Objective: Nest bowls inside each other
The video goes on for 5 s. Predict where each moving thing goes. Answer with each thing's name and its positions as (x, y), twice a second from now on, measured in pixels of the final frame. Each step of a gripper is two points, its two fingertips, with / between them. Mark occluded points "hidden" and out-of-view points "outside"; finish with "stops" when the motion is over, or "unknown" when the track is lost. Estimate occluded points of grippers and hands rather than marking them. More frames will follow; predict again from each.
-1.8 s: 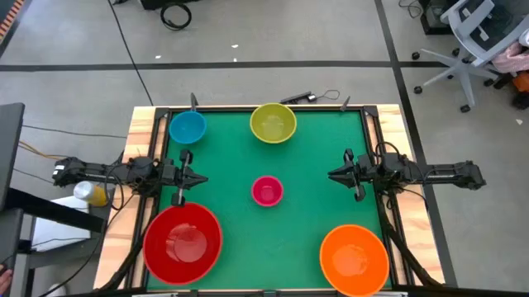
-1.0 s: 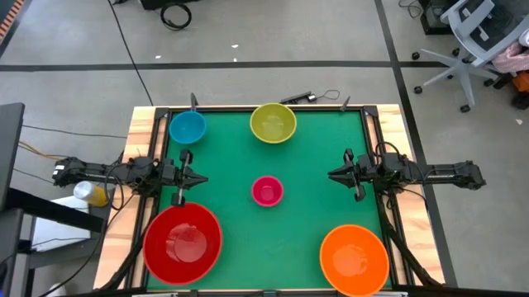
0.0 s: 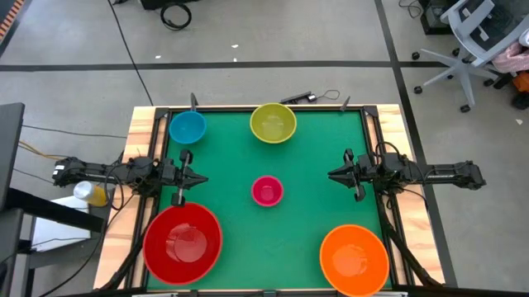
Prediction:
robot's left gripper: (207, 181)/(207, 181) (207, 180)/(207, 180) (206, 179)/(206, 180) (206, 172)/(206, 172) (210, 151)/(212, 157) (210, 147)/(212, 154) (211, 151)/(213, 157) (221, 151)/(222, 157) (239, 149)/(241, 162) (256, 167)/(256, 183) (261, 175)/(261, 190)
robot's right gripper: (329, 177)/(328, 173) (329, 177)/(328, 173) (334, 164)/(333, 160) (334, 139)/(335, 137) (320, 155)/(323, 148) (333, 183)/(334, 174) (347, 204)/(348, 196) (358, 219)/(359, 211) (360, 222)/(361, 213) (361, 215)/(361, 205) (363, 237)/(362, 225)

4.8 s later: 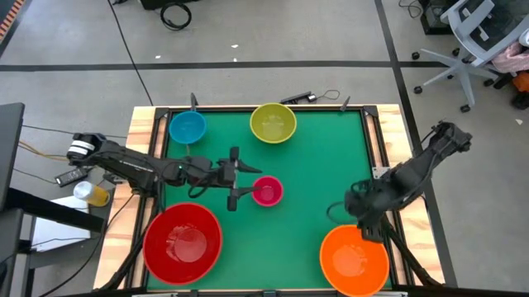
orange bowl: (355, 260) (355, 260) (355, 260) (355, 260) (359, 263) (359, 263) (340, 235) (314, 192) (294, 167) (274, 142) (268, 136)
robot's left gripper: (261, 173)/(261, 188) (261, 175)/(261, 190) (261, 174)/(261, 190) (261, 174)/(261, 189) (261, 171)/(261, 186) (261, 171)/(261, 186) (261, 169)/(261, 184) (259, 163)/(261, 177) (252, 144)/(259, 157) (246, 131)/(255, 143) (242, 128)/(243, 128)
robot's right gripper: (361, 231)/(360, 219) (368, 237)/(368, 225) (375, 241)/(380, 229) (374, 245)/(379, 233) (378, 243)/(379, 238) (373, 243)/(373, 242) (359, 218)/(360, 218) (332, 167)/(333, 167) (308, 136)/(309, 136) (297, 131)/(298, 130) (292, 135)/(296, 132)

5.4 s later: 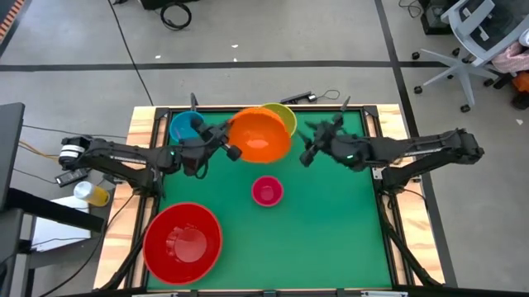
orange bowl: (259, 135) (244, 125) (229, 130) (224, 130) (226, 130) (230, 135) (233, 140) (232, 145) (230, 150) (219, 159) (191, 193)
robot's left gripper: (232, 119)/(232, 119) (219, 107)/(220, 107) (208, 113)/(209, 113) (205, 113)/(205, 113) (208, 114)/(208, 115) (203, 105)/(207, 107) (204, 124)/(203, 134) (204, 159)/(200, 169) (209, 163)/(205, 170) (197, 175)/(196, 176) (157, 220)/(157, 220)
robot's right gripper: (297, 129)/(304, 121) (300, 129)/(306, 116) (270, 144)/(271, 131) (257, 149)/(254, 137) (256, 146)/(252, 138) (256, 150)/(255, 149) (254, 162)/(253, 161) (249, 172)/(248, 170) (249, 176)/(248, 175) (248, 172)/(247, 162) (260, 137)/(267, 122)

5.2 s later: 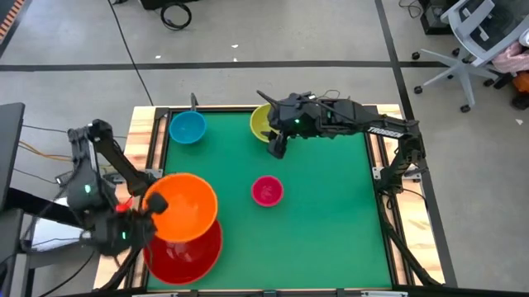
orange bowl: (180, 207) (182, 220) (184, 233) (184, 240) stops
lime green bowl: (273, 123) (273, 123) (273, 123) (273, 123) (273, 123) (273, 123) (273, 123) (273, 123) (273, 123) (273, 123) (269, 135)
robot's left gripper: (155, 232)/(155, 232) (158, 257)/(158, 257) (160, 260)/(157, 262) (160, 250)/(151, 267) (170, 203)/(169, 218) (179, 172)/(182, 184) (192, 158)/(197, 167) (208, 134)/(215, 141) (215, 127)/(224, 131) stops
robot's right gripper: (262, 134)/(269, 120) (260, 138)/(267, 123) (263, 139)/(269, 125) (263, 144)/(270, 130) (279, 135)/(291, 128) (300, 143)/(314, 138) (294, 137)/(307, 136) (292, 118)/(303, 118) (289, 122)/(299, 120) (290, 120)/(296, 118) (283, 126)/(284, 125)

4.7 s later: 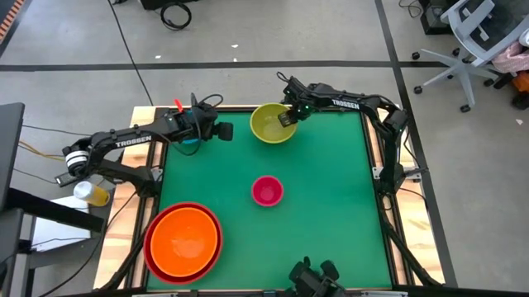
lime green bowl: (274, 123) (266, 136) (259, 136) (252, 137) (247, 137) (238, 142) (215, 163) (191, 184) (173, 206) (173, 226) (179, 238)
robot's left gripper: (219, 128)/(228, 129) (218, 131)/(227, 132) (225, 129)/(234, 130) (225, 128)/(233, 129) (226, 127)/(231, 128) (221, 134)/(221, 134) (205, 144)/(206, 144) (188, 163)/(188, 163) (174, 186)/(174, 187) (181, 201)/(181, 201) (185, 212)/(185, 213)
robot's right gripper: (289, 122)/(293, 120) (275, 127)/(276, 126) (264, 124)/(265, 123) (261, 122)/(262, 121) (258, 118)/(259, 117) (254, 122)/(257, 119) (246, 111)/(249, 104) (251, 104)/(255, 100) (248, 136)/(255, 133) (249, 159)/(258, 156) (248, 161)/(258, 158)

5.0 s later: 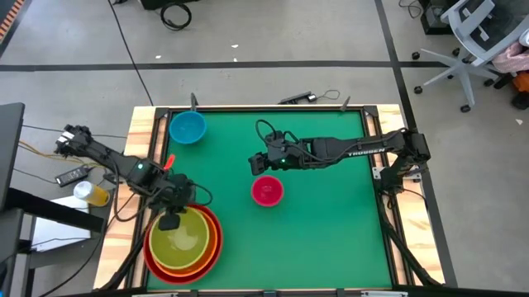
orange bowl: (184, 242) (184, 242) (184, 241) (185, 240) (185, 239) (184, 235) (185, 231) stops
lime green bowl: (179, 238) (181, 239) (182, 238) (184, 237) (185, 236) (185, 232) (186, 229) stops
large red bowl: (183, 243) (183, 243) (183, 243) (183, 242) (183, 242) (183, 238) (184, 234) stops
robot's left gripper: (185, 212)/(185, 213) (185, 214)/(185, 215) (188, 215)/(188, 216) (188, 214)/(188, 217) (185, 208)/(186, 218) (180, 203)/(182, 217) (177, 192)/(180, 207) (176, 172)/(184, 185) (176, 142)/(189, 150) (192, 137)/(201, 143) (192, 140)/(198, 145)
robot's right gripper: (248, 161)/(258, 158) (249, 165)/(258, 162) (252, 168)/(261, 165) (252, 168)/(261, 165) (252, 164)/(261, 161) (258, 168)/(268, 165) (259, 153)/(269, 150) (241, 139)/(249, 137) (232, 138)/(238, 138) (233, 126)/(237, 127) (237, 123)/(241, 125)

